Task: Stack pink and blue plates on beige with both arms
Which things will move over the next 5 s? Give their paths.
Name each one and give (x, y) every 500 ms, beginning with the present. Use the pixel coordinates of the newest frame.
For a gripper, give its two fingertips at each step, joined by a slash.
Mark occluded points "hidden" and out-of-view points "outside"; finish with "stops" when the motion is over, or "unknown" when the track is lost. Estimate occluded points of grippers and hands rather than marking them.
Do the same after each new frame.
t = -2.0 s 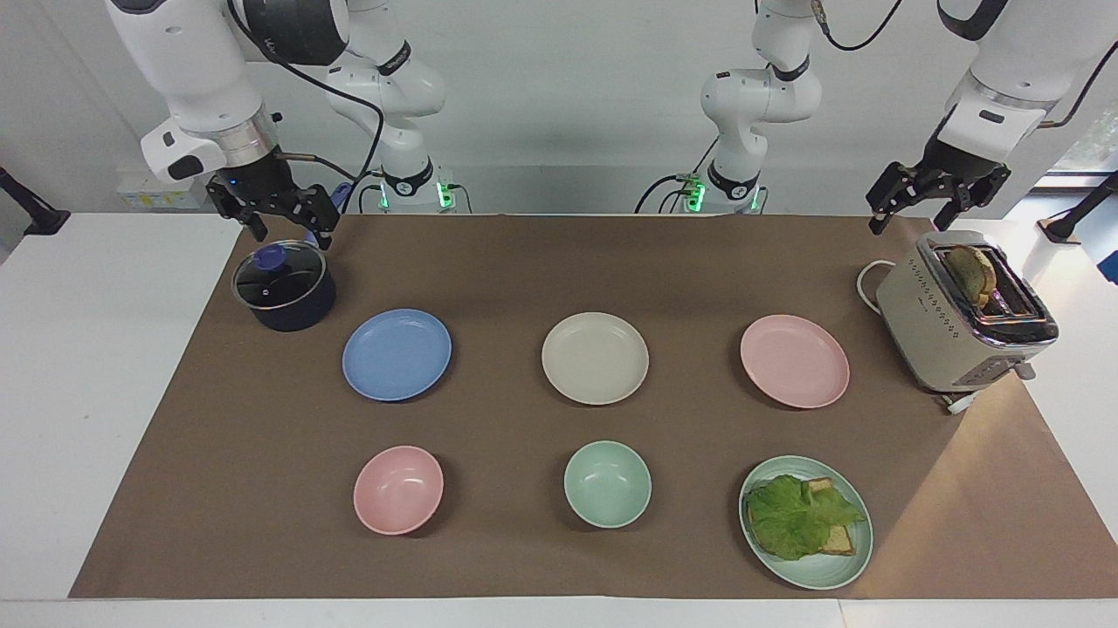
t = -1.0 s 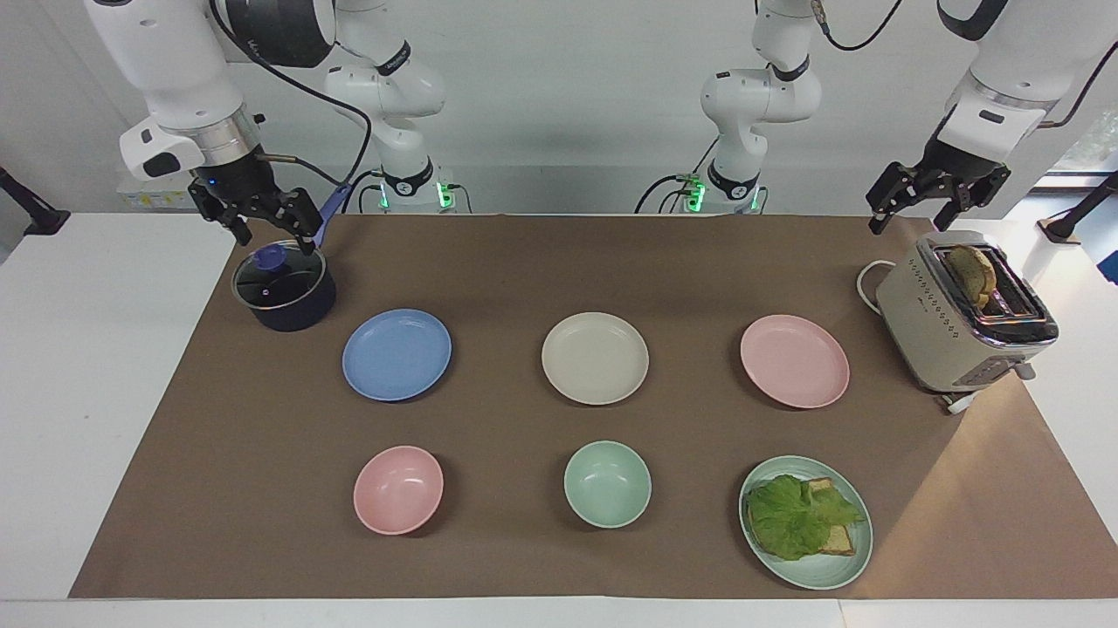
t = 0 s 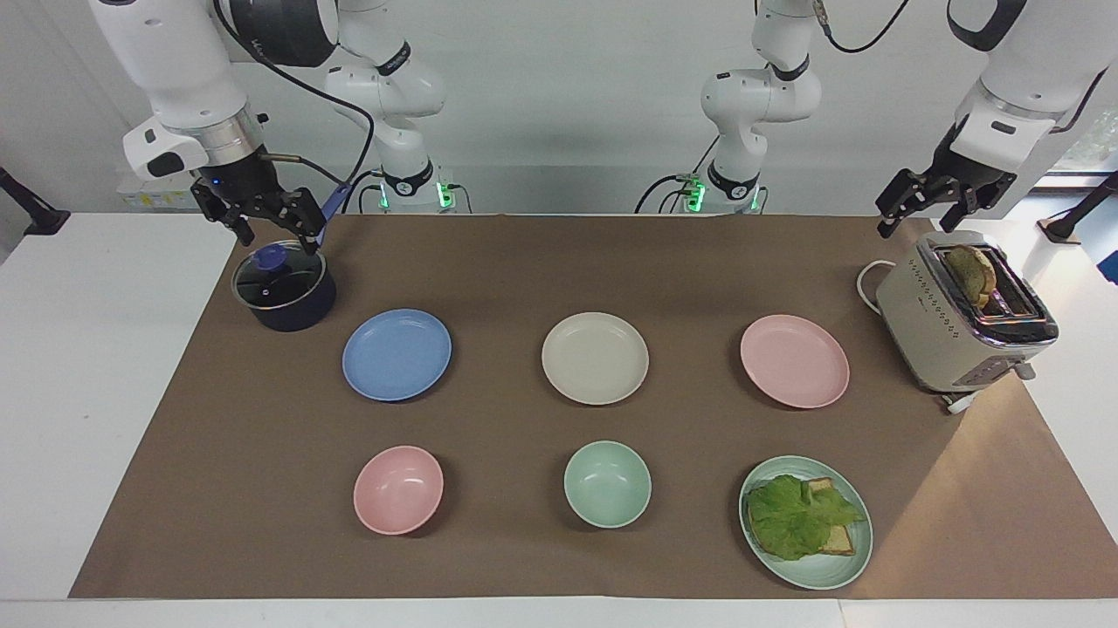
pink plate: (795, 361) (795, 361) (795, 361) (795, 361) (795, 361) (795, 361) (758, 347) (661, 321) (606, 341) (596, 355) (596, 358)
robot's left gripper: (887, 234)/(945, 228) (864, 303)/(911, 294) (830, 342)/(873, 333) (817, 348)/(858, 338) (820, 348)/(841, 342) (839, 338)/(841, 338) (820, 313)/(822, 313) (710, 299)/(713, 298) (648, 326)/(651, 326) (636, 337)/(658, 332) (720, 348)/(763, 337)

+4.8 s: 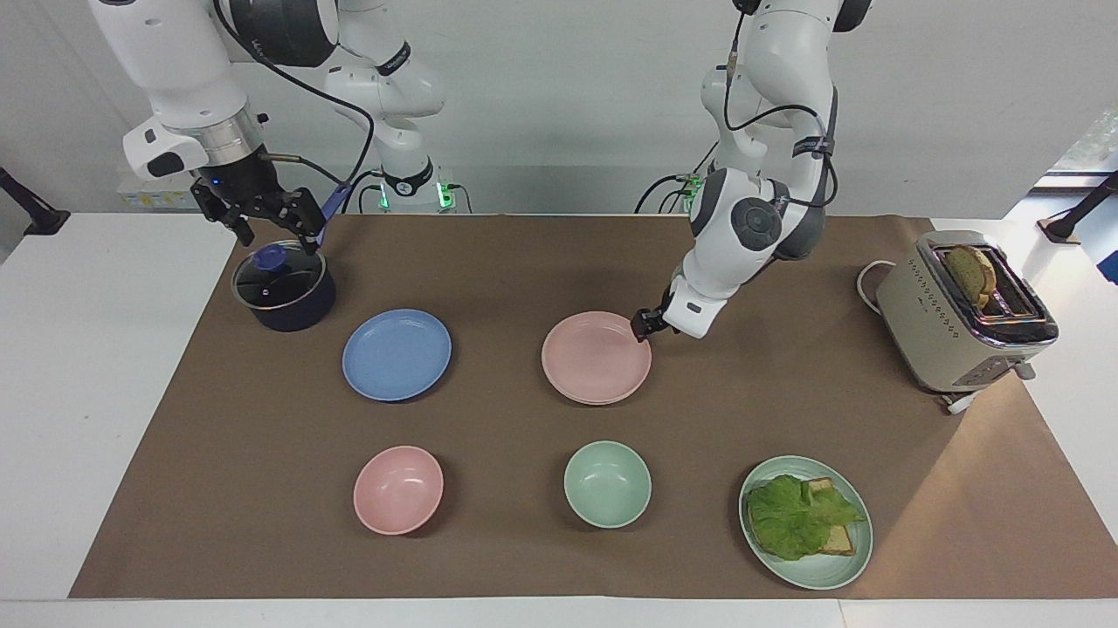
robot's left gripper: (675, 345)/(716, 334) (803, 325)/(850, 319) (840, 278)/(895, 274) (854, 254)/(911, 251) (859, 254)/(915, 249) (859, 254)/(915, 249) (859, 254)/(915, 249) (858, 253)/(914, 249) (856, 253)/(913, 249) (867, 253)/(922, 248) (869, 253)/(925, 248)

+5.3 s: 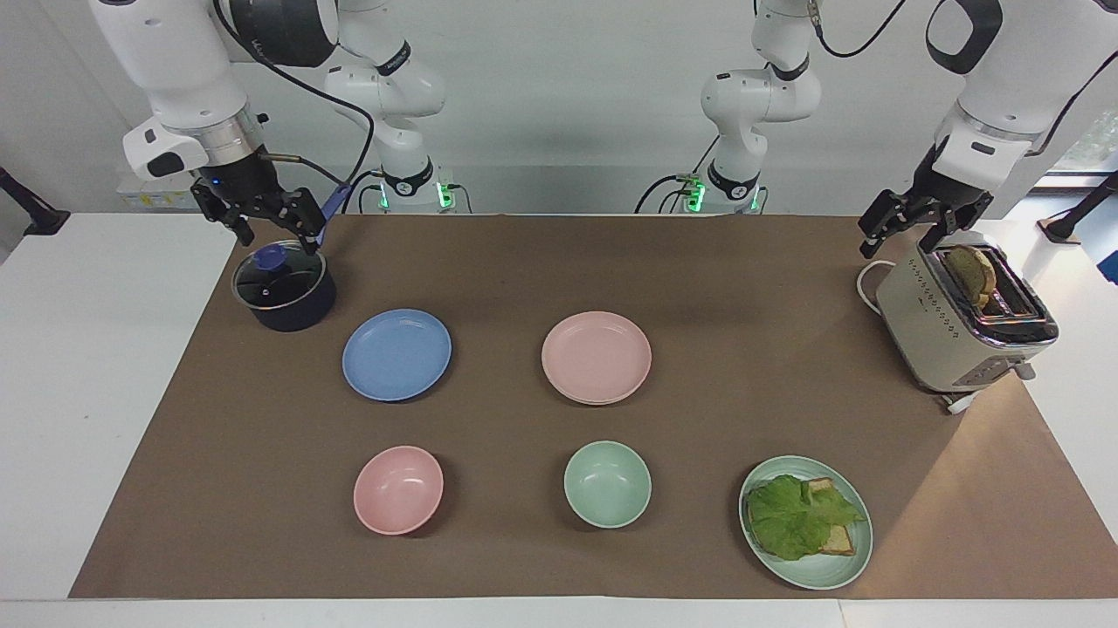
blue plate: (397, 354) (397, 354) (397, 354) (397, 354) (397, 354) (398, 355) (414, 350) (484, 331) (570, 338) (592, 346) (596, 354)
robot's right gripper: (250, 241)/(310, 250) (250, 241)/(309, 250) (249, 264)/(307, 273) (304, 330)/(354, 334) (318, 340)/(359, 341) (343, 350)/(370, 350) (357, 350)/(359, 350) (428, 327)/(429, 327) (533, 328)/(535, 328) (544, 345)/(545, 345) (533, 348)/(559, 347)

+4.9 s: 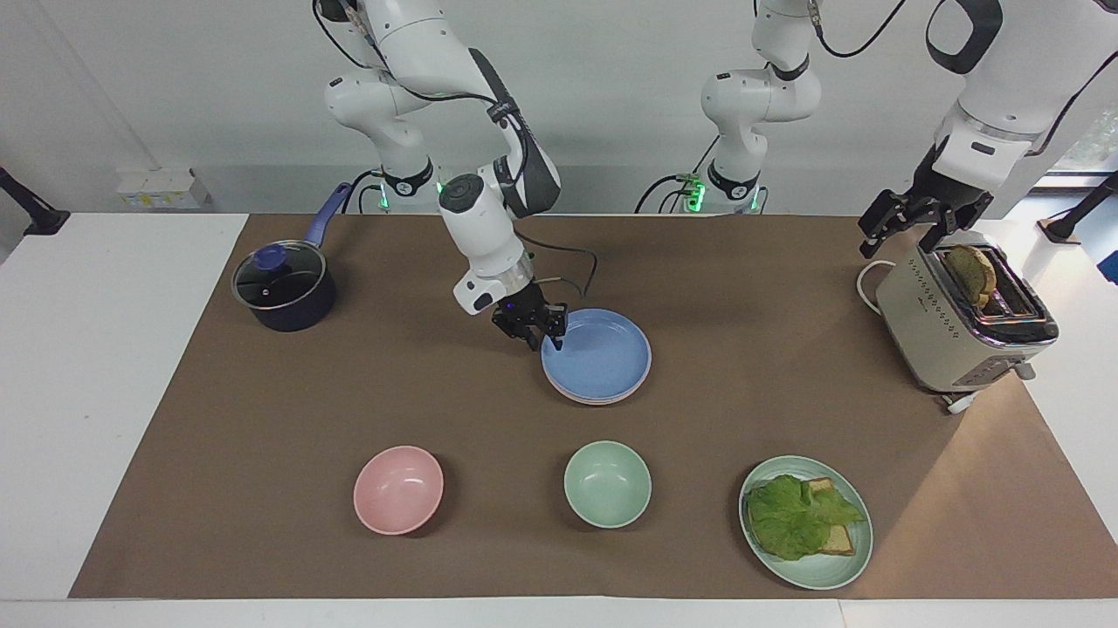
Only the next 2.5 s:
robot's right gripper: (536, 348)/(557, 347) (433, 333)/(479, 335) (284, 274)/(337, 282) (237, 215)/(299, 226) (244, 222)/(306, 232) (254, 206)/(316, 216)

